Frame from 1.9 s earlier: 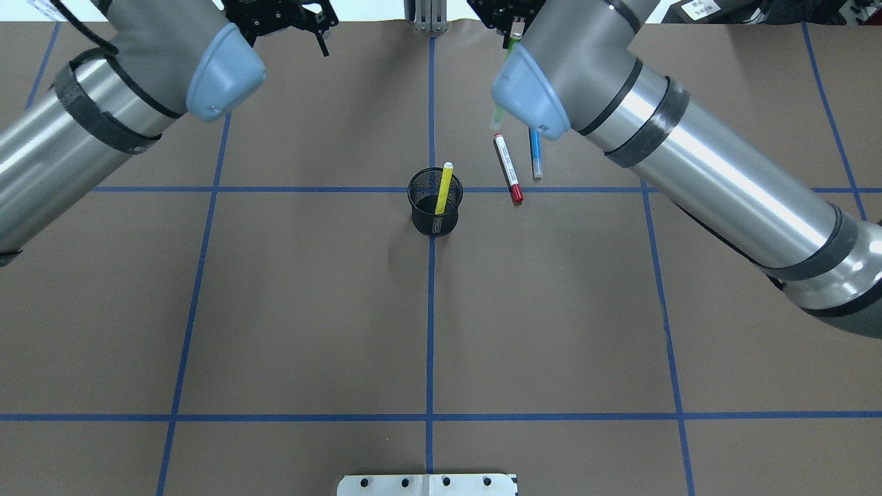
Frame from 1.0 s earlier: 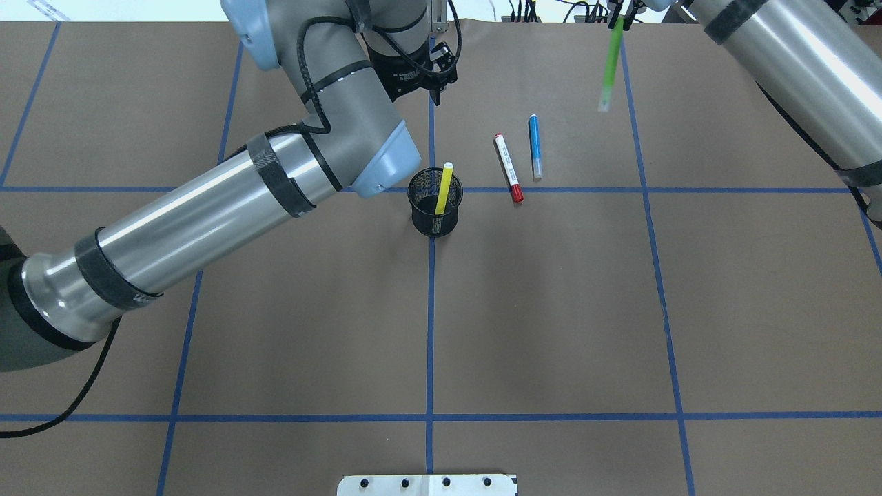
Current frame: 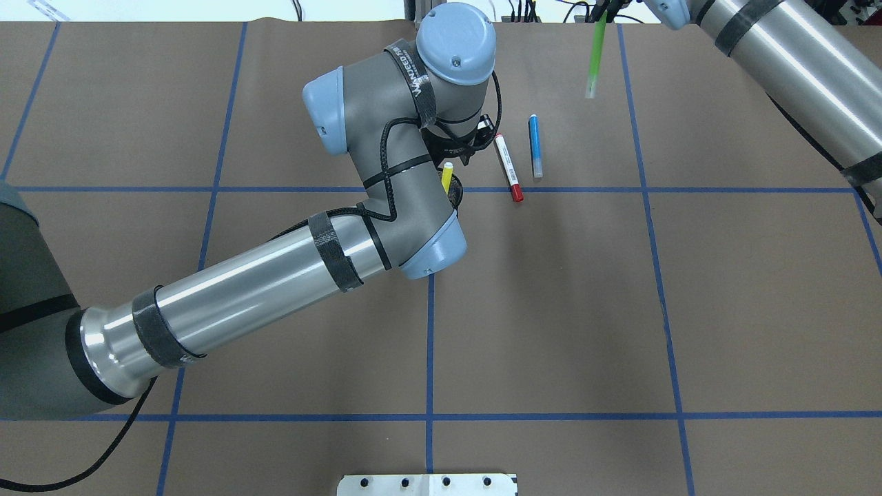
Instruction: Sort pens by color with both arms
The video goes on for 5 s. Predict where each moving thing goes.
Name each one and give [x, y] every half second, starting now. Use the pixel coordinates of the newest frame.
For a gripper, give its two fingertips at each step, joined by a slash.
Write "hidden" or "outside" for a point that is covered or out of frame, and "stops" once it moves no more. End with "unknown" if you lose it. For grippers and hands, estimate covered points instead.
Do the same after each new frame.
yellow highlighter pen: [442, 197] [442, 197] [439, 197] [438, 192] [437, 187] [431, 181] [415, 172] [386, 138] [346, 89] [336, 74] [358, 67]
green highlighter pen: [597, 54] [599, 66] [603, 78] [570, 88] [537, 98] [513, 110] [504, 125] [494, 137] [485, 146] [473, 152] [469, 153]
robot's left gripper: [424, 175]/[464, 159] [426, 175]/[453, 163] [428, 174]/[449, 165] [434, 171]/[443, 168] [434, 167]/[443, 164] [422, 157]/[432, 154] [403, 149]/[415, 146] [378, 107]/[390, 104] [328, 51]/[341, 47] [318, 40]/[331, 36] [341, 31]/[353, 27]
robot's right gripper: [595, 20]/[605, 21] [597, 34]/[607, 35] [602, 45]/[612, 46] [578, 49]/[587, 50] [533, 60]/[543, 60] [508, 76]/[517, 76] [503, 86]/[513, 87] [488, 105]/[497, 105] [478, 114]/[488, 114] [468, 116]/[486, 116] [482, 103]/[532, 110]

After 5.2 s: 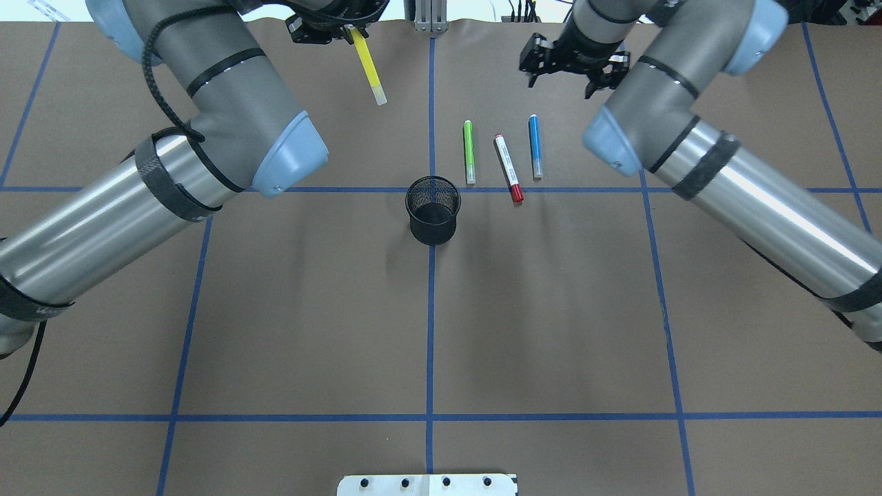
yellow highlighter pen: [368, 65] [407, 66] [429, 73] hidden hidden [415, 157] stops
robot's left gripper: [352, 36]/[363, 31] [390, 43]/[399, 37] [410, 64]/[418, 57] [410, 75]/[419, 66] [407, 85]/[445, 47] [397, 67]/[447, 39] [293, 101]/[351, 85] [164, 70]/[229, 65] [71, 46]/[135, 50] [9, 46]/[70, 53] outside/[20, 58]
robot's right gripper: [532, 84]/[583, 95] [638, 74]/[692, 90] [663, 114]/[720, 127] [683, 127]/[741, 133] [683, 123]/[742, 129] [683, 124]/[741, 129] [692, 125]/[750, 128] [821, 142]/[879, 140] outside outside outside

